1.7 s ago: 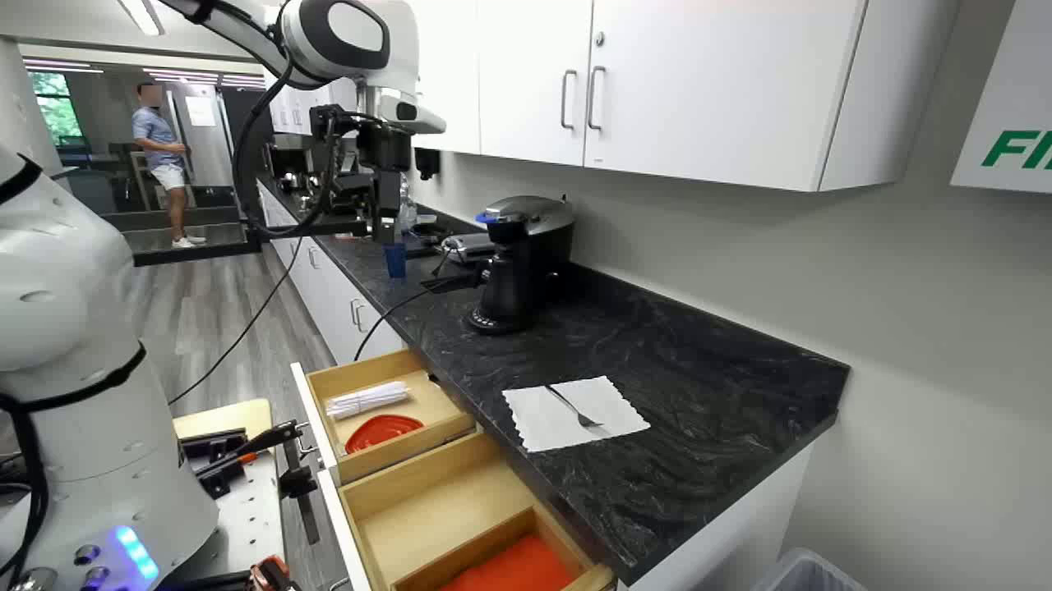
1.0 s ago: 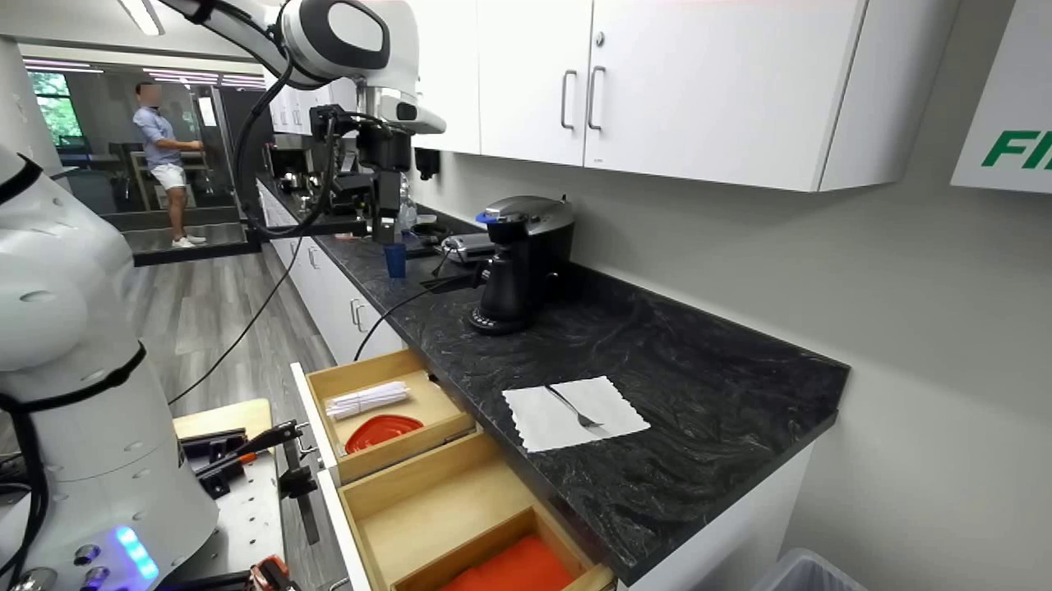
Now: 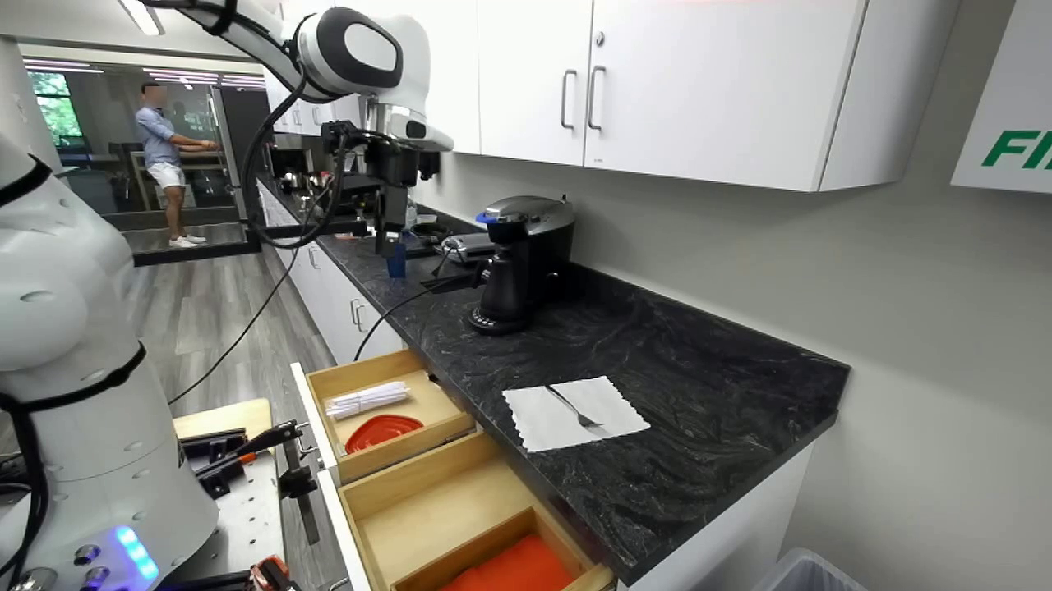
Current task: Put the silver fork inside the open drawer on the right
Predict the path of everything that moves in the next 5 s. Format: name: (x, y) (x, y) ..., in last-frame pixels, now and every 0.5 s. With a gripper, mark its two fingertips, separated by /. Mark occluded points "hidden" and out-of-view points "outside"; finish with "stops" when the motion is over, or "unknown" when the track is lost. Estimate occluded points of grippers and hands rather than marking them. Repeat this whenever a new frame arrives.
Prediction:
gripper: (391, 257)/(384, 254) (433, 288)/(422, 280) (468, 316)/(461, 304) (499, 332)/(502, 317) (510, 344)/(522, 330) (510, 344)/(522, 330) (525, 364)/(544, 350) (546, 380)/(574, 367) (558, 388)/(593, 378) (554, 398)/(592, 392) (562, 408)/(601, 402)

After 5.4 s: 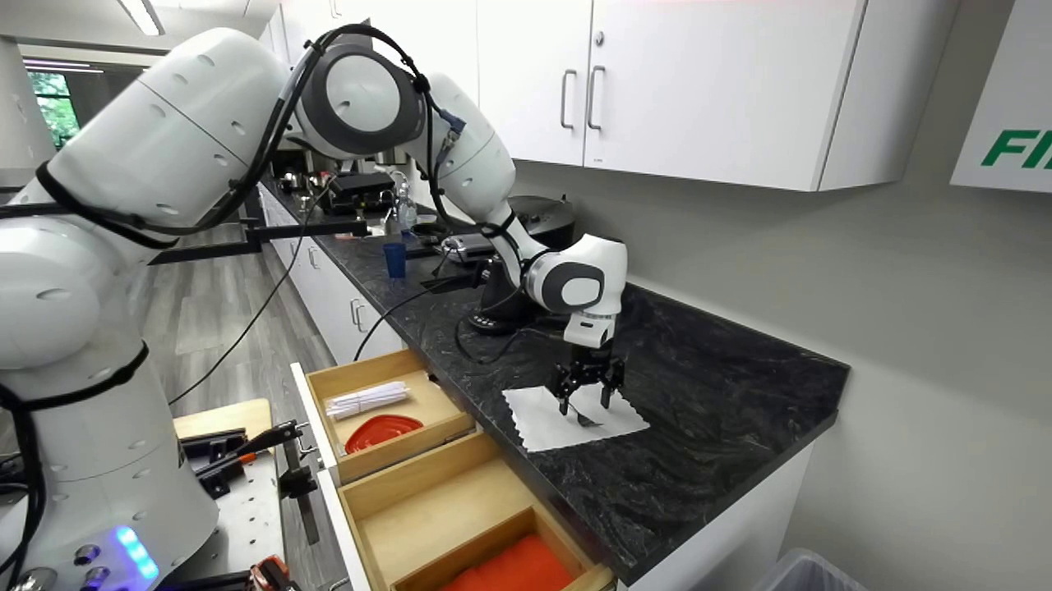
silver fork: (574, 409) (574, 409) (574, 409) (575, 406) (580, 395) (585, 383) (589, 371) (592, 362) (589, 371) (586, 379) (584, 387)
gripper: (566, 414)/(604, 407) (567, 412)/(604, 405) (566, 409)/(603, 402) (569, 415)/(594, 410) (580, 413)/(585, 412) (583, 408)/(585, 407) (589, 368)/(591, 368) (595, 368)/(597, 368) (598, 373)/(601, 373) (596, 382)/(598, 382) (583, 392)/(586, 392)

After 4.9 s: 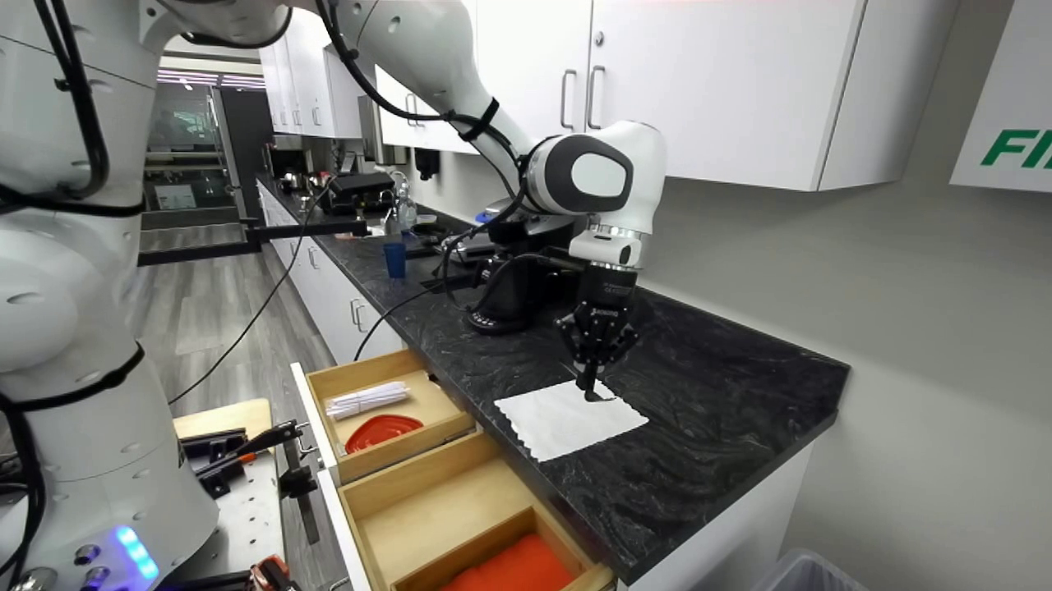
silver fork: (584, 386) (586, 393) (586, 399) (558, 397) (521, 401) (493, 407) (483, 408) (482, 404) stops
gripper: (585, 389)/(588, 389) (586, 398)/(589, 398) (597, 406)/(599, 405) (562, 402)/(563, 401) (525, 409)/(526, 408) (500, 415)/(500, 414) (487, 418)/(487, 416) (490, 408)/(490, 407) stops

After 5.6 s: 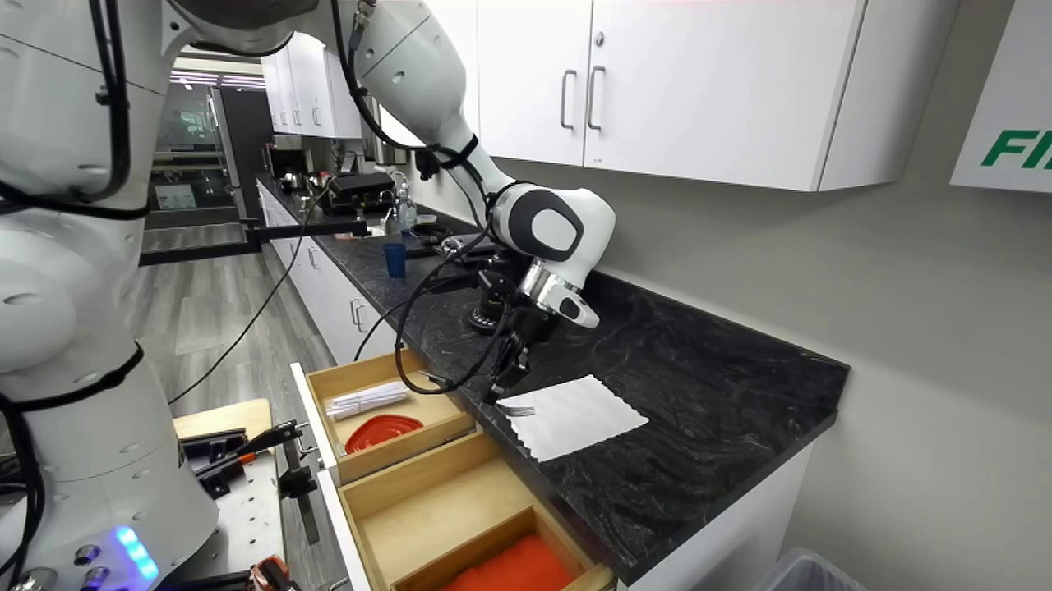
silver fork: (482, 397) (469, 414) (473, 437) (482, 445) (478, 458) (471, 476) (463, 473) (464, 471) (471, 474) (474, 476) (490, 551)
gripper: (489, 405)/(489, 403) (478, 422)/(478, 421) (483, 450)/(483, 447) (491, 457)/(490, 455) (498, 465)/(496, 462) (483, 488)/(481, 485) (461, 487)/(460, 484) (476, 478)/(475, 475) (485, 481)/(483, 479) stops

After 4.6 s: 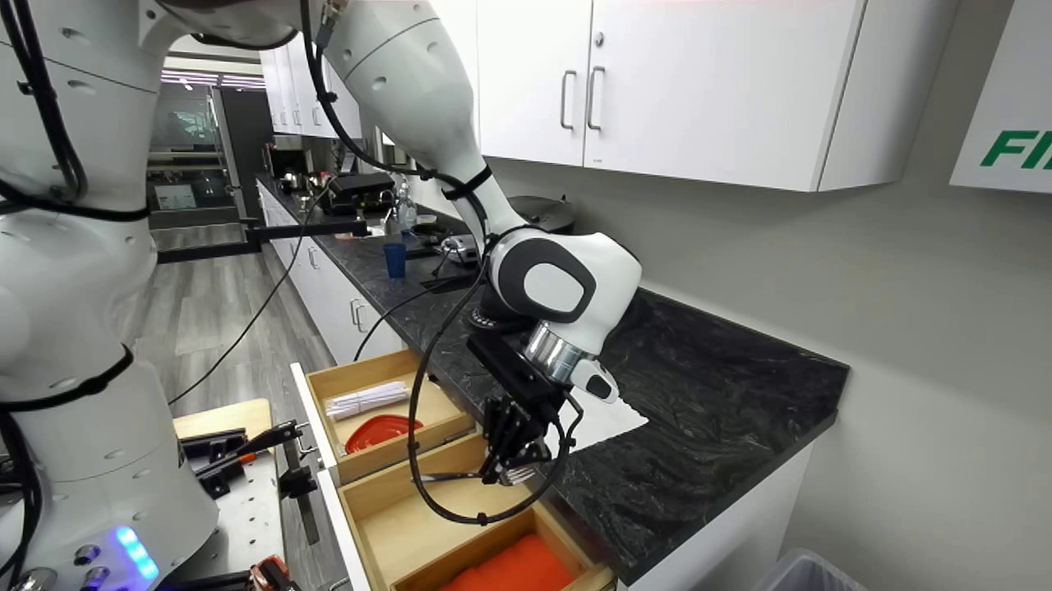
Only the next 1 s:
silver fork: (475, 476) (494, 570) (505, 585)

